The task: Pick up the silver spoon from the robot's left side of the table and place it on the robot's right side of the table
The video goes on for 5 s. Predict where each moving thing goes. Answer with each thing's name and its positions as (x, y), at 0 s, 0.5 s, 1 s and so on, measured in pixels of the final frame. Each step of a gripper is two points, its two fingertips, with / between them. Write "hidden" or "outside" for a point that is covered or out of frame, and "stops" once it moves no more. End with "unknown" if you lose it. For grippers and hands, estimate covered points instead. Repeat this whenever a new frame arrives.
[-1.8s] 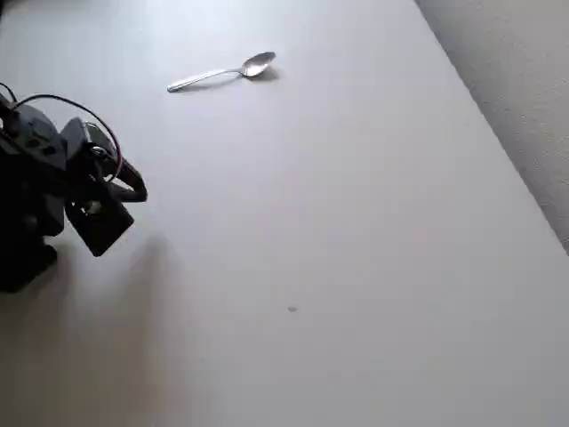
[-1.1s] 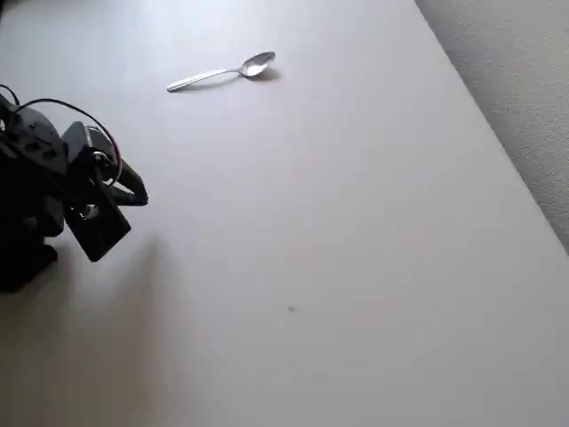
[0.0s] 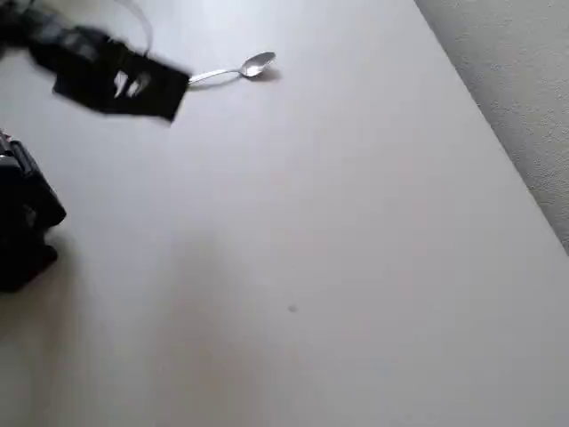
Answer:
silver spoon: (228, 72) (228, 72) (228, 72) (227, 78) (227, 84) (227, 90) (244, 72) (299, 175) (305, 252) (296, 316) (295, 325)
black robot gripper: (158, 115)/(161, 108) (196, 107)/(209, 71) (205, 89)/(212, 53) (211, 91)/(217, 65) (217, 94)/(221, 76) (222, 96)/(225, 87) (239, 78)/(243, 69) (293, 177)/(299, 168) (298, 254)/(304, 244) (288, 318)/(294, 308) (286, 331)/(297, 309)

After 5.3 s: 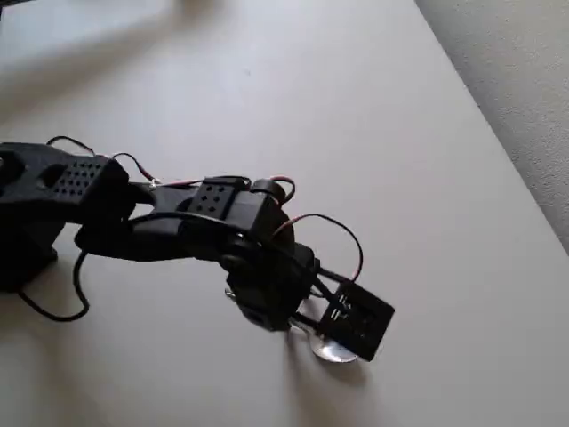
black robot gripper: (285, 331)/(300, 300) (288, 338)/(308, 297) (291, 345)/(315, 294) (272, 276)/(300, 216) (220, 92)/(252, 27) (143, 152)/(154, 130) (140, 195)/(143, 190) (146, 209)/(148, 205) stops

